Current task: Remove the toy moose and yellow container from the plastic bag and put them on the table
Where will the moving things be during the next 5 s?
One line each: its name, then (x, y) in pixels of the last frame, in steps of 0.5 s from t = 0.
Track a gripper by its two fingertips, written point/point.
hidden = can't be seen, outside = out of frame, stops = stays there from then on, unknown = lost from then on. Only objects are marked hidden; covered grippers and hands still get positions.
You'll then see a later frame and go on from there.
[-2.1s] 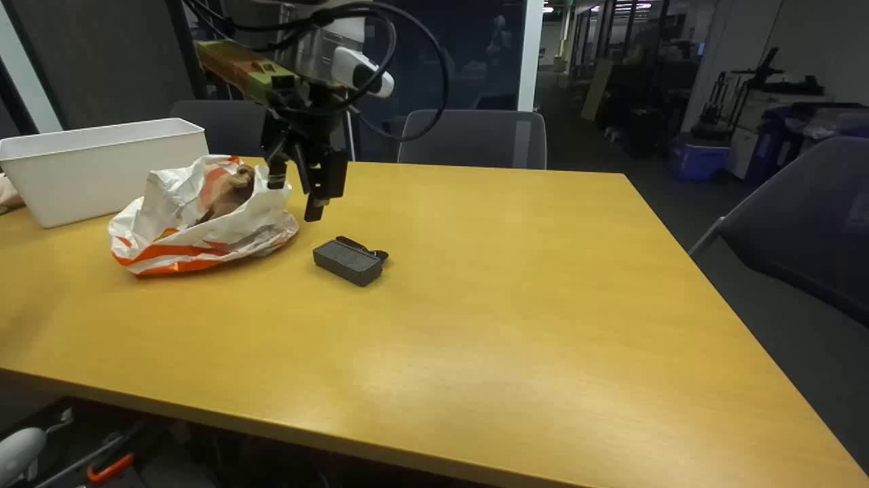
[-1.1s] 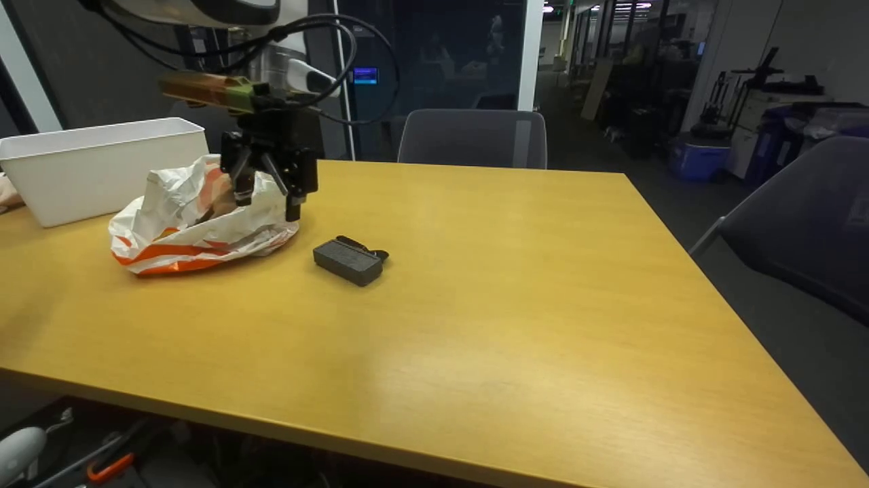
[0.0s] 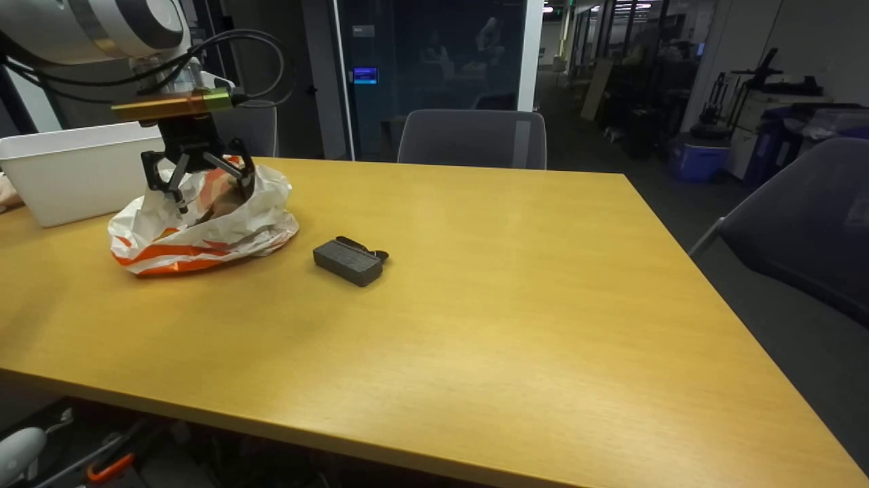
brown toy moose: (224, 202) (224, 202) (226, 203) (228, 204) (225, 201) (221, 175) (229, 140) (298, 126) (359, 163) (403, 272) (403, 272)
gripper: (244, 200)/(189, 212) (223, 203)/(172, 222) (252, 205)/(209, 229) (261, 221)/(233, 238) (246, 227)/(237, 231) (212, 208)/(200, 210) (228, 149)/(217, 152) (276, 116)/(266, 121) (374, 157)/(358, 166) (350, 178)/(304, 190) (285, 212)/(224, 222)

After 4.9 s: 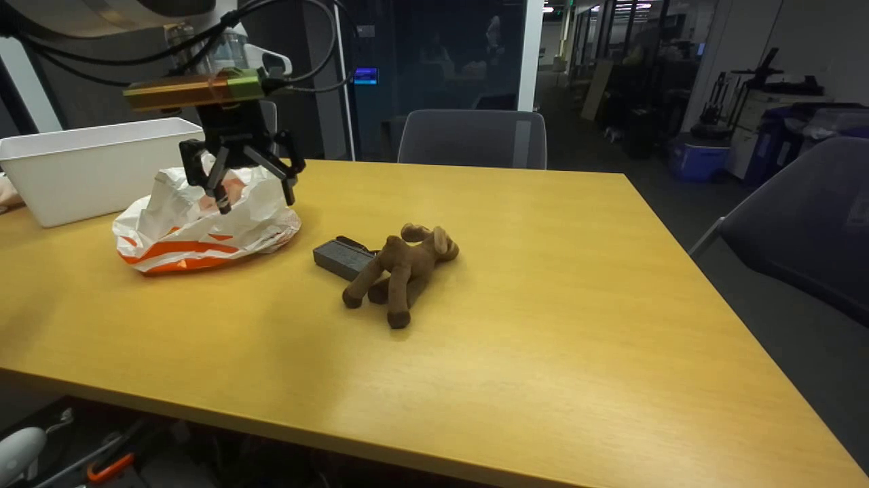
yellow container with orange lid: hidden hidden hidden hidden hidden hidden hidden hidden hidden (186, 222) (207, 206)
gripper: (290, 204)/(230, 213) (249, 232)/(188, 247) (221, 205)/(165, 227) (206, 202)/(155, 225) (212, 214)/(165, 235) (211, 225)/(160, 240) (203, 231)/(148, 241) (196, 247)/(154, 254) (189, 251)/(164, 256) (201, 229)/(177, 233) (225, 216)/(201, 224)

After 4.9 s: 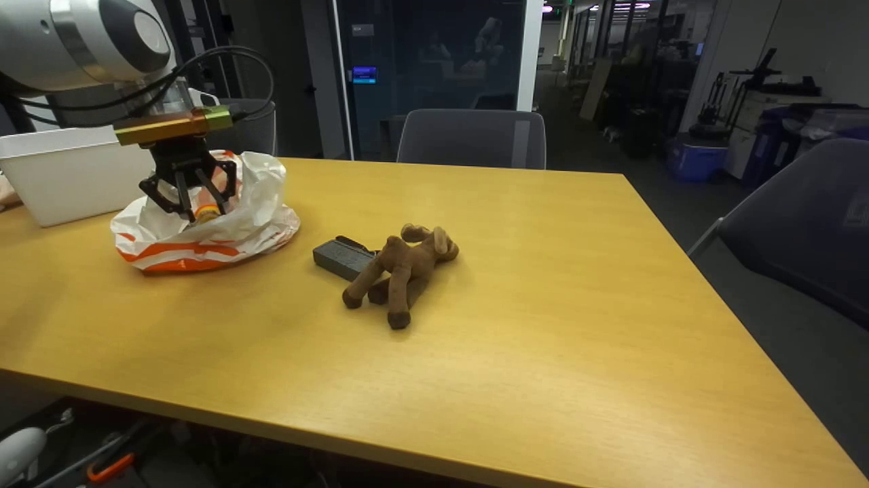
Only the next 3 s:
yellow container with orange lid: (208, 217) (206, 176) (256, 149) (316, 187) (327, 243) (328, 274) (327, 282)
gripper: (225, 223)/(201, 230) (222, 178)/(197, 187) (267, 144)/(244, 154) (323, 193)/(299, 201) (334, 257)/(310, 260) (342, 275)/(305, 277) (329, 239)/(276, 244)

